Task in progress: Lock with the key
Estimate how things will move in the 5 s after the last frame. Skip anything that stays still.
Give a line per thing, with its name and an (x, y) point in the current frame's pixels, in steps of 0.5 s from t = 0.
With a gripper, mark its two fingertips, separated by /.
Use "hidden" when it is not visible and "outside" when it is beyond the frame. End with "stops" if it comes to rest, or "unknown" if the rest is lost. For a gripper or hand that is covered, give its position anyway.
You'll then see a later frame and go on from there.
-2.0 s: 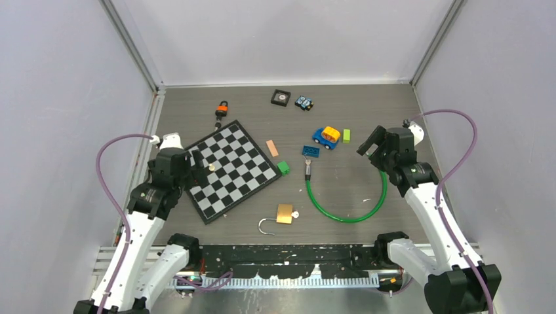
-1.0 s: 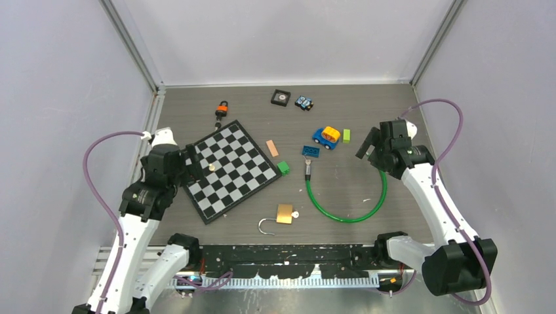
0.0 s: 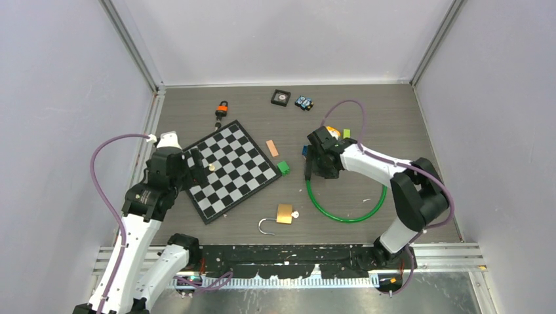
green cable lock with keys: (345, 193) (345, 193) (345, 193) (344, 193) (342, 190) (339, 188) (335, 188) (331, 189) (329, 190) (327, 191) (324, 191)
robot's left gripper: (173, 179)/(202, 171) (174, 179)/(203, 172) (175, 179)/(203, 172) (175, 179)/(203, 172) (189, 170)/(214, 163) (221, 165)/(242, 163) (272, 175)/(297, 187) (293, 173)/(312, 182) (303, 173)/(315, 178) (307, 169)/(315, 173) (309, 173)/(312, 175)
robot's right gripper: (309, 175)/(325, 177) (304, 174)/(318, 175) (304, 174)/(314, 173) (309, 176)/(314, 176) (313, 167)/(319, 166) (307, 162)/(312, 162) (310, 158)/(315, 160) (309, 159)/(314, 161) (308, 163)/(312, 165) stops

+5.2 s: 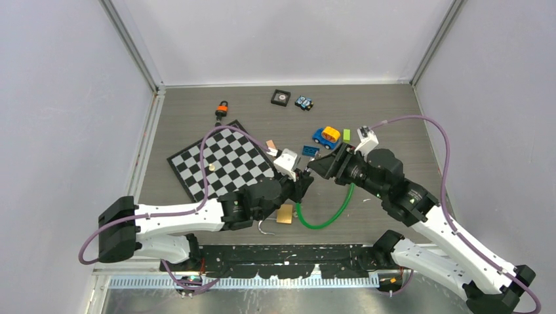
green cable lock with keys: (323, 192) (315, 194) (308, 195) (308, 195) (305, 195) (296, 196) (287, 201) (287, 201) (286, 206) (286, 213) (286, 216)
robot's left gripper: (307, 174)/(311, 176) (297, 174)/(300, 176) (288, 176)/(291, 178) (288, 176)/(291, 178) (287, 176)/(291, 178) (272, 170)/(276, 171) (272, 175)/(275, 177) (275, 182)/(278, 186) (272, 174)/(275, 178) (273, 181)/(275, 186) (278, 184)/(280, 189)
robot's right gripper: (310, 163)/(320, 167) (339, 162)/(360, 168) (342, 177)/(362, 180) (334, 176)/(350, 178) (336, 177)/(342, 178) (328, 167)/(330, 167) (314, 177)/(316, 176) (314, 178)/(316, 176) (317, 175)/(319, 173) (328, 168)/(345, 167) (311, 170)/(323, 174)

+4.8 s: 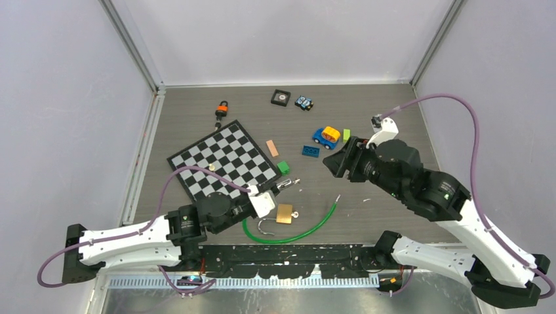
green cable lock with keys: (286, 217) (285, 215) (285, 213) (285, 213) (285, 213) (284, 213) (286, 215) (294, 214) (302, 210) stops
robot's left gripper: (276, 184)/(279, 189) (277, 179)/(279, 183) (275, 177)/(277, 181) (276, 178)/(278, 183) (276, 179)/(278, 183) (275, 178)/(277, 183) (281, 184)/(283, 189) (288, 195)/(290, 200) (292, 200)/(294, 207) (290, 208)/(291, 217) (289, 204)/(291, 214)
robot's right gripper: (324, 161)/(340, 162) (298, 180)/(308, 189) (287, 179)/(296, 190) (286, 174)/(291, 183) (285, 175)/(289, 183) (285, 178)/(287, 182) (287, 179)/(290, 180) (294, 192)/(295, 188) (300, 196)/(301, 191) (303, 190)/(304, 185) (302, 191)/(303, 186)

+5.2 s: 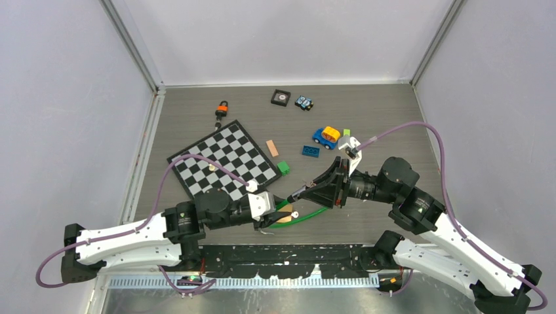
green cable lock with keys: (303, 209) (302, 209) (302, 208) (301, 205) (297, 195) (292, 186) (290, 183) (289, 184) (289, 184) (291, 183) (298, 196)
robot's left gripper: (289, 203)/(292, 212) (290, 203)/(292, 209) (292, 203)/(292, 205) (287, 199)/(288, 202) (280, 190)/(281, 193) (276, 187)/(277, 190) (277, 188)/(277, 191) (276, 188)/(277, 191) (276, 189)/(277, 192) (282, 194)/(283, 197) (289, 201)/(289, 204)
robot's right gripper: (302, 192)/(303, 187) (302, 194)/(303, 189) (302, 196)/(303, 190) (302, 193)/(308, 185) (297, 182)/(309, 184) (306, 184)/(320, 187) (291, 179)/(301, 185) (289, 182)/(295, 187) (291, 185)/(292, 186) (294, 189)/(297, 187) (303, 197)/(304, 191)

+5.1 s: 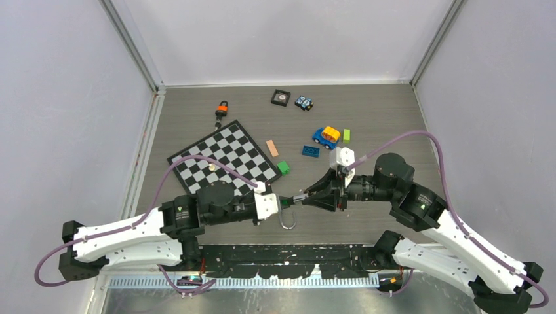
green cable lock with keys: (299, 198) (302, 197) (305, 197) (303, 194) (300, 192) (299, 190) (299, 190) (299, 190) (298, 190) (288, 189) (280, 210)
robot's left gripper: (289, 202)/(290, 205) (293, 202)/(294, 205) (284, 203)/(285, 206) (276, 198)/(277, 201) (278, 195)/(279, 198) (277, 195)/(278, 197) (277, 195)/(278, 197) (277, 195)/(279, 197) (278, 194)/(280, 196) (269, 169)/(270, 169) (275, 179)/(276, 180)
robot's right gripper: (304, 197)/(305, 191) (310, 200)/(309, 193) (319, 181)/(325, 163) (349, 169)/(362, 173) (342, 187)/(357, 194) (336, 178)/(349, 184) (336, 171)/(345, 176) (335, 169)/(343, 173) (338, 163)/(339, 163) (320, 157)/(322, 157) (298, 186)/(298, 186)

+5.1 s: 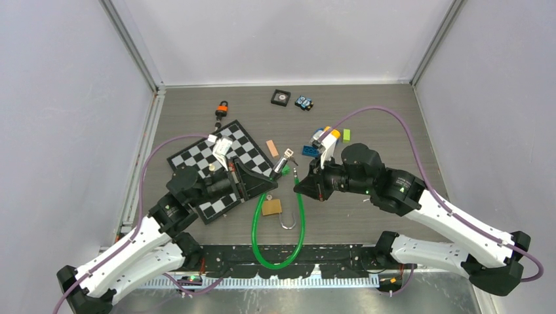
green cable lock with keys: (279, 214) (278, 219) (277, 222) (276, 221) (274, 221) (273, 221) (272, 220) (273, 219) (279, 217) (286, 214) (293, 209)
robot's left gripper: (276, 180)/(276, 181) (277, 184)/(278, 185) (276, 185)/(277, 186) (276, 186)/(277, 187) (276, 186)/(277, 187) (276, 187)/(277, 188) (274, 189)/(275, 190) (273, 190)/(274, 192) (277, 191)/(278, 193) (285, 190)/(286, 192) (288, 187)/(290, 189)
robot's right gripper: (296, 188)/(297, 187) (295, 194)/(295, 193) (296, 199)/(297, 199) (295, 200)/(296, 199) (295, 199)/(296, 199) (293, 200)/(294, 199) (294, 199)/(295, 198) (295, 197)/(296, 196) (300, 195)/(301, 194) (308, 190)/(309, 189) (313, 183)/(314, 182)

